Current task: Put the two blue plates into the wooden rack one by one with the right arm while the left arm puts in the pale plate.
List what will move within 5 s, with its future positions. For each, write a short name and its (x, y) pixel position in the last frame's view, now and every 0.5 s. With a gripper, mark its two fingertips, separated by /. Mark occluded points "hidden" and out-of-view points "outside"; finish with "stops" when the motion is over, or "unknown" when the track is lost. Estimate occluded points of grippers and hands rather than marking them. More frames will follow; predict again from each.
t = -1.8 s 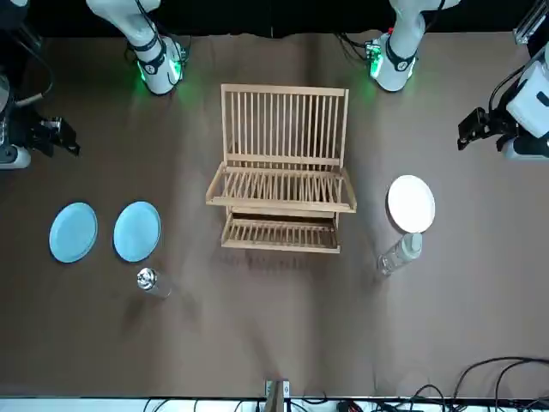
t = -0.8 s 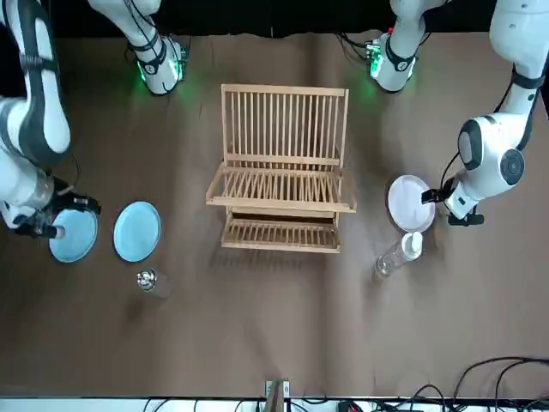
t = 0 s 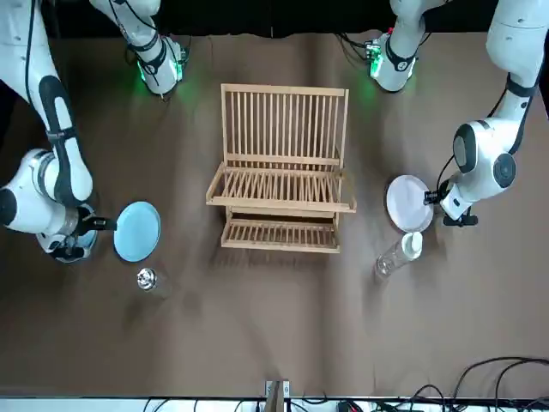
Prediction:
blue plate: (136, 231) (137, 231) (139, 230) (146, 220) (141, 188) (137, 154) (154, 126) (187, 107) (231, 114) (238, 126) (242, 133)
pale plate: (410, 203) (415, 198) (425, 190) (426, 165) (393, 150) (359, 137) (336, 136) (319, 136) (316, 136) stops
left gripper: (116, 224)/(115, 228) (121, 224)/(120, 227) (121, 225)/(120, 227) (127, 218)/(126, 220) (119, 184)/(118, 187) (112, 148)/(112, 152) (129, 118)/(128, 122) (161, 91)/(160, 96) (210, 94)/(208, 99) (220, 100)/(219, 105) (228, 102)/(225, 109)
right gripper: (425, 197)/(425, 203) (434, 191)/(434, 195) (448, 181)/(448, 185) (449, 157)/(449, 160) (417, 140)/(417, 144) (384, 125)/(384, 129) (359, 122)/(360, 126) (341, 123)/(341, 128) (337, 123)/(337, 128) (332, 122)/(332, 128) (332, 134)/(333, 141)

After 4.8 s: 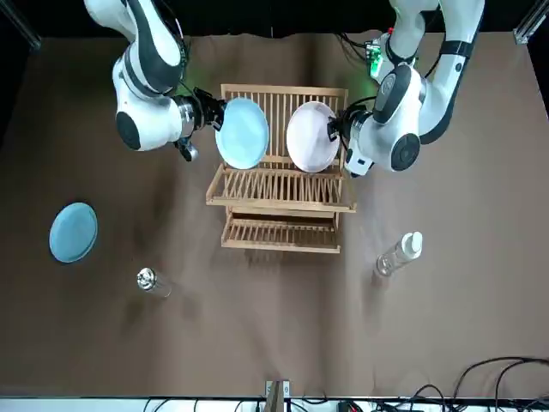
blue plate: (73, 233) (73, 233) (73, 233) (73, 233) (73, 233) (73, 233) (73, 233) (77, 232) (87, 221) (97, 183) (120, 129)
left gripper: (226, 104)/(225, 108) (225, 102)/(221, 112) (166, 130)/(161, 138) (113, 184)/(109, 190) (66, 209)/(64, 214) (58, 216)/(56, 221) (61, 220)/(60, 225) (68, 222)/(66, 226) (72, 216)/(71, 219) (80, 183)/(80, 187) (99, 126)/(99, 130)
right gripper: (329, 122)/(329, 129) (339, 150)/(340, 157) (372, 166)/(374, 174) (397, 163)/(400, 173) (425, 162)/(428, 172) (438, 159)/(440, 169) (444, 146)/(446, 156) (439, 136)/(442, 146) stops

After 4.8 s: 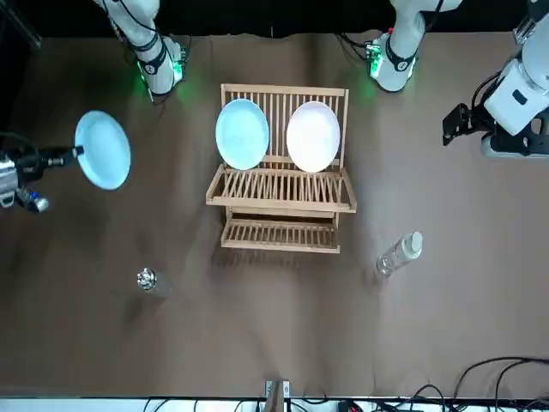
blue plate: (102, 149) (148, 103) (207, 104) (218, 114) (229, 125) (240, 135) stops
left gripper: (83, 148)/(83, 152) (124, 96)/(124, 101) (184, 88)/(184, 93) (199, 93)/(198, 98) (214, 99)/(212, 104) (228, 105)/(226, 109) (223, 111)/(219, 118) (190, 131)/(187, 141) (146, 163)/(142, 172) (125, 179)/(121, 186) (117, 183)/(114, 190)

